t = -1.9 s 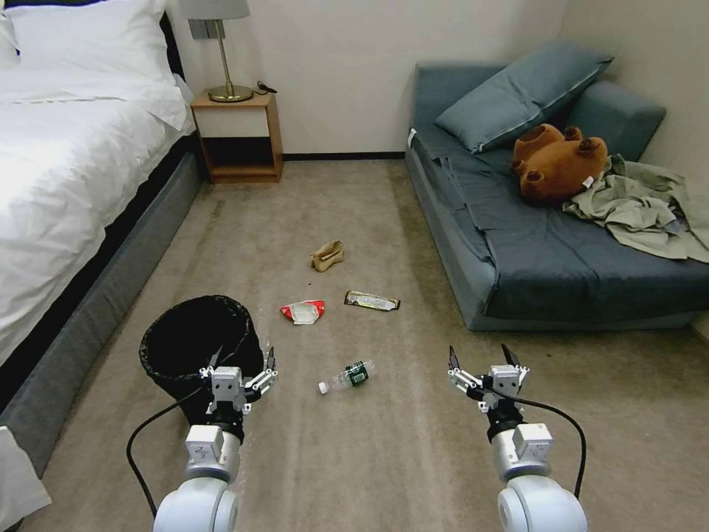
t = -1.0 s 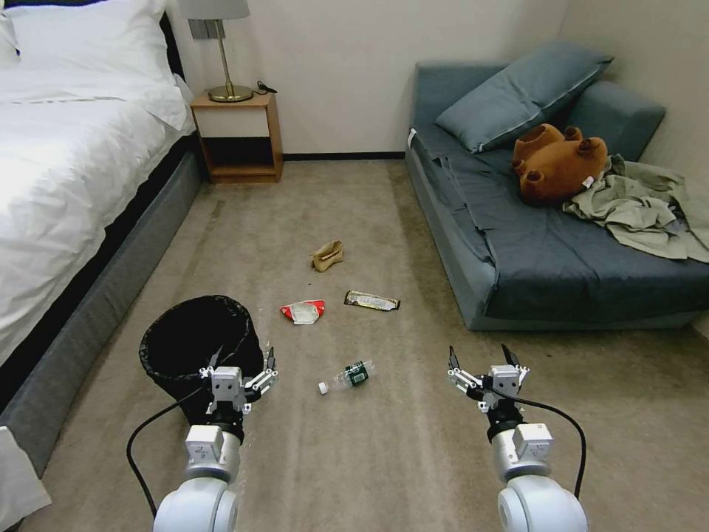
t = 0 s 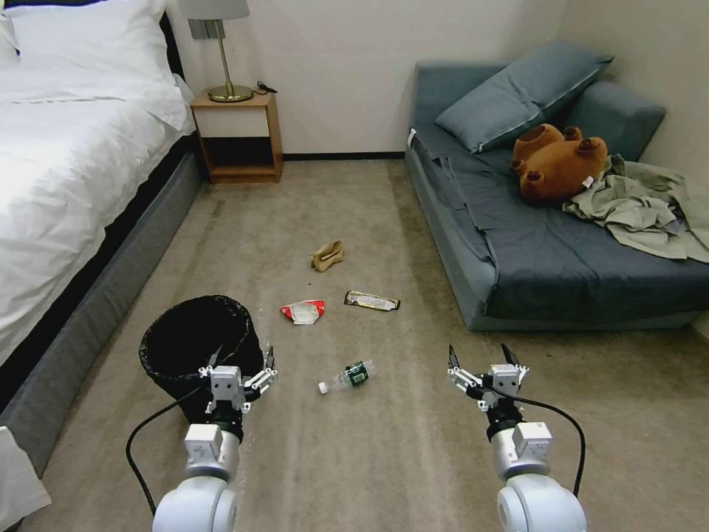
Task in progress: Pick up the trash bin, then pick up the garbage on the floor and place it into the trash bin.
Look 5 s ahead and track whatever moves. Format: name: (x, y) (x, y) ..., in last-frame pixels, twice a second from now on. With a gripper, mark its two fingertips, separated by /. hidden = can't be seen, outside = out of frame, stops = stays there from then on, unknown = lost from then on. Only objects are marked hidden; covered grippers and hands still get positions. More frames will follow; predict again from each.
robot's left gripper: (222, 351)/(272, 353) (159, 325)/(210, 317) (105, 296)/(159, 284) (93, 308)/(149, 295) (84, 311)/(138, 294) (93, 329)/(143, 310) (116, 344)/(163, 327) (131, 345)/(176, 332) (139, 350)/(177, 339) (145, 358)/(161, 353) (153, 349)/(159, 348)
robot's right gripper: (502, 346)/(451, 347) (479, 336)/(434, 329) (451, 339)/(407, 332) (475, 336)/(429, 333) (474, 344)/(427, 341) (495, 343)/(446, 339) (505, 354)/(455, 350) (516, 357)/(465, 351) (510, 356)/(460, 351) (508, 356)/(458, 353) (510, 362)/(459, 358)

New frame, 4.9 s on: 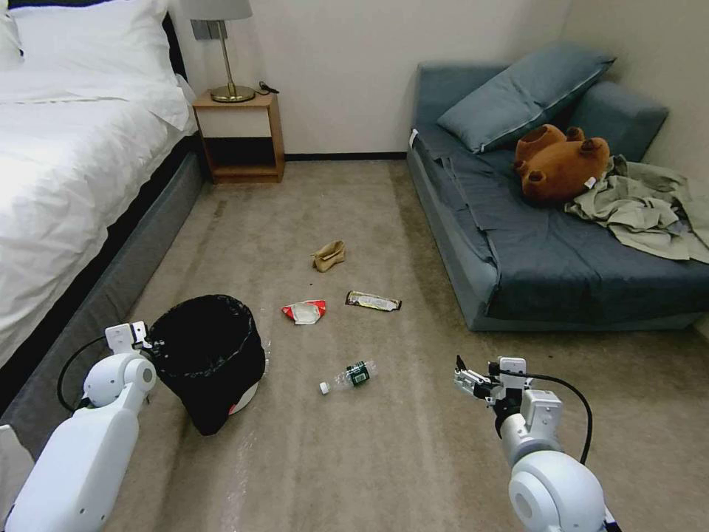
trash bin with black liner: (206, 360) (198, 352) (188, 343) (169, 321) (158, 307) (153, 306) (145, 311) (143, 315) (142, 317) (140, 320) (138, 323)
clear plastic bottle with green label: (349, 377) (349, 377) (349, 377) (349, 377) (349, 377) (349, 377) (348, 379) (349, 396) (349, 421) (349, 451) (348, 485)
long yellow and brown wrapper: (372, 300) (372, 300) (372, 300) (372, 300) (372, 300) (372, 300) (372, 302) (373, 313) (374, 329) (375, 346) (376, 366)
red and white wrapper: (304, 311) (304, 311) (304, 311) (304, 311) (304, 311) (304, 311) (303, 313) (302, 325) (299, 341) (296, 361) (294, 383)
robot's left gripper: (153, 350)/(159, 348) (151, 345)/(154, 343) (137, 326)/(139, 325) (106, 295)/(109, 295) (98, 277)/(101, 277) (93, 281)/(96, 281) (83, 288)/(85, 287) (84, 291)/(87, 290) (83, 295)/(85, 294) (78, 299)/(81, 298) (73, 299)/(76, 299)
robot's right gripper: (509, 360)/(458, 356) (508, 370)/(457, 366) (499, 367)/(449, 363) (468, 357)/(421, 356) (457, 353)/(412, 354) (452, 357)/(408, 358) (451, 360)/(407, 363) (447, 364)/(403, 367) (445, 367)/(402, 371) (440, 372)/(397, 377) (432, 374)/(389, 380)

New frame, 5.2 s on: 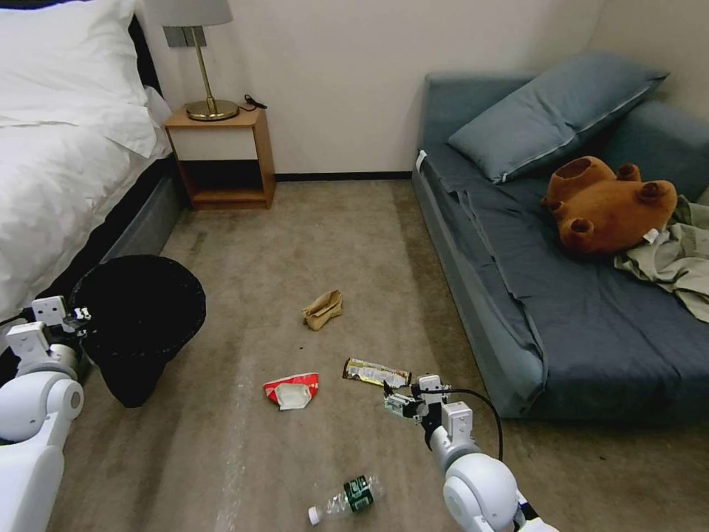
trash bin with black liner: (137, 325) (137, 328) (144, 346) (150, 353) (155, 352) (161, 350) (162, 349) (162, 350) (163, 352) (168, 355) (180, 353)
clear plastic bottle with green label: (348, 499) (349, 511) (349, 511) (349, 511) (349, 511) (349, 511) (349, 510) (344, 507) (341, 489) (341, 436) (317, 379)
robot's left gripper: (77, 302)/(79, 302) (76, 307)/(79, 306) (82, 320)/(85, 319) (92, 332)/(94, 332) (93, 331)/(95, 331) (101, 324)/(104, 323) (104, 321)/(106, 321) (105, 323)/(107, 323) (105, 326)/(107, 325) (109, 328)/(111, 328) (127, 323)/(129, 323)
robot's right gripper: (427, 375)/(385, 382) (403, 368)/(369, 397) (361, 396)/(351, 442) (344, 439)/(348, 491) (348, 459)/(361, 511) (352, 467)/(366, 517) (345, 473)/(361, 522) (346, 475)/(358, 513) (346, 487)/(350, 501) (353, 436)/(355, 444) (318, 341)/(319, 349)

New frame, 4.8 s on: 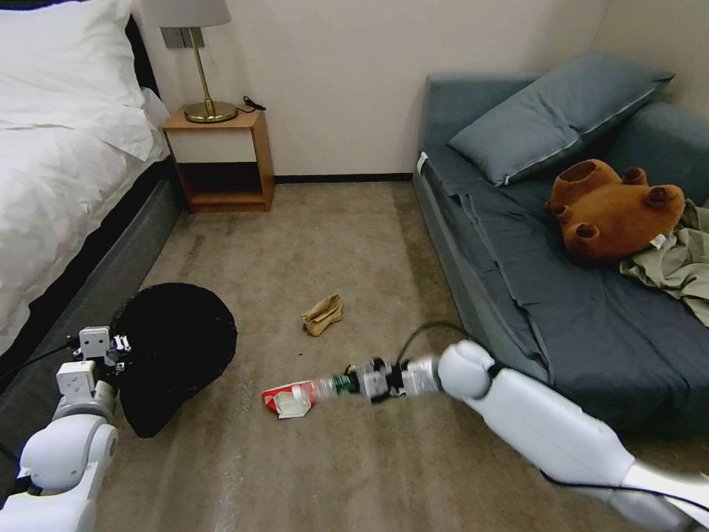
trash bin with black liner: (173, 354) (192, 353) (211, 353) (228, 352) (228, 351) (209, 352) (178, 357) (175, 362) (173, 361) (192, 350) (188, 352)
clear plastic bottle with green label: (335, 387) (291, 366) (247, 346) (211, 329) (211, 336) (205, 352) (176, 362) (174, 368) (172, 366) (192, 356) (188, 359)
robot's left gripper: (114, 326)/(117, 326) (147, 317)/(149, 317) (172, 316)/(174, 316) (172, 321)/(174, 321) (180, 320)/(182, 320) (161, 326)/(163, 326) (124, 329)/(127, 328) (118, 335)/(120, 335) (116, 334)/(118, 334) (138, 323)/(140, 323) (136, 325)/(138, 325)
robot's right gripper: (344, 386)/(345, 393) (275, 318)/(276, 327) (232, 320)/(233, 329) (232, 332)/(233, 338) (228, 324)/(229, 345) (237, 308)/(239, 355) (296, 310)/(295, 352) (351, 328)/(347, 363) (374, 359)/(371, 394) (402, 357)/(395, 390) (396, 361)/(390, 395)

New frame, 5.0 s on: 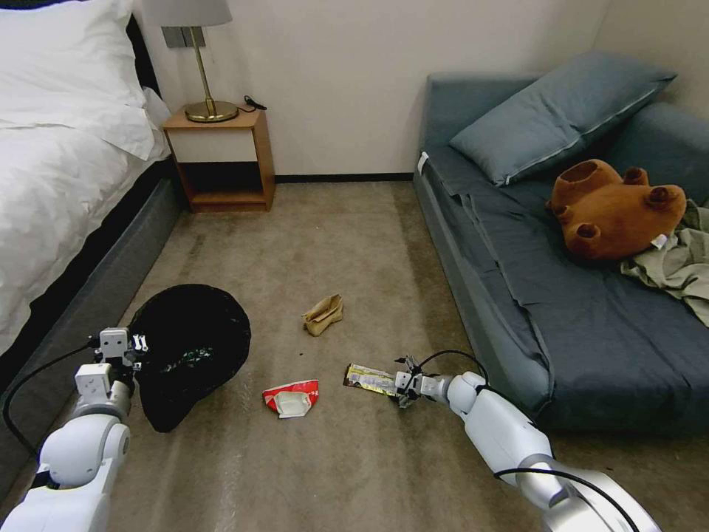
trash bin with black liner: (188, 352) (193, 348) (195, 346) (196, 347) (210, 342) (238, 338) (256, 339) (252, 342) (238, 343) (187, 346) (122, 350)
clear plastic bottle with green label: (188, 359) (193, 354) (195, 351) (196, 352) (208, 348) (234, 346) (251, 348) (248, 350) (236, 350) (191, 353) (131, 357)
long yellow and brown wrapper: (378, 381) (376, 377) (376, 380) (373, 365) (342, 302) (253, 276) (218, 280) (230, 312) (226, 352) (185, 366) (124, 371)
robot's left gripper: (136, 325)/(138, 325) (141, 320)/(143, 320) (142, 319)/(144, 319) (144, 319)/(146, 319) (152, 315)/(154, 315) (187, 308)/(188, 308) (213, 311)/(215, 311) (207, 315)/(209, 315) (186, 318)/(188, 318) (124, 322)/(127, 322) (54, 327)/(57, 327)
robot's right gripper: (396, 361)/(390, 395) (395, 369)/(391, 391) (394, 385)/(394, 387) (390, 364)/(390, 365) (370, 303)/(370, 303) (288, 287)/(288, 287) (242, 302)/(242, 303) (260, 321)/(260, 321) (260, 317)/(243, 336) (280, 293)/(250, 328) (289, 325)/(268, 360)

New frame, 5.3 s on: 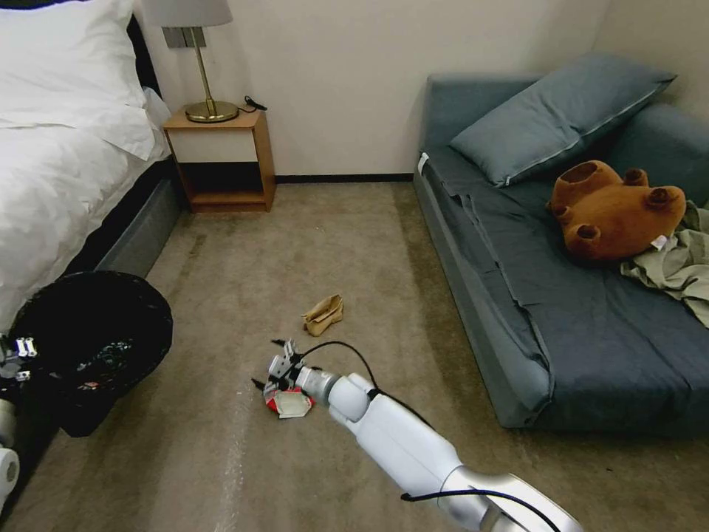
trash bin with black liner: (91, 348) (83, 342) (70, 360) (71, 365) (76, 363) (78, 362) (78, 363) (79, 362) (109, 360) (145, 358) (181, 357)
clear plastic bottle with green label: (104, 356) (100, 349) (83, 366) (84, 371) (89, 368) (92, 367) (91, 369) (93, 367) (119, 366) (151, 365) (183, 364)
long yellow and brown wrapper: (96, 371) (90, 367) (74, 384) (74, 391) (80, 388) (83, 387) (82, 389) (84, 387) (112, 385) (146, 383) (181, 381)
red and white wrapper: (291, 399) (292, 398) (294, 396) (291, 397) (291, 397) (289, 396) (286, 395) (251, 351) (235, 331) (226, 320) (216, 309)
robot's left gripper: (23, 326)/(25, 325) (10, 317)/(13, 316) outside outside outside outside/(1, 343) outside outside/(2, 341) (26, 332)/(29, 332) (84, 335)/(86, 335) (122, 333)/(124, 333)
robot's right gripper: (273, 341)/(254, 378) (288, 371)/(277, 408) (314, 371)/(307, 407) (309, 379)/(303, 413) (305, 380)/(299, 412) (302, 395)/(300, 406) (300, 399)/(300, 400) (266, 358)/(266, 358) (286, 286)/(286, 286) (276, 293)/(276, 293) (239, 318)/(239, 318)

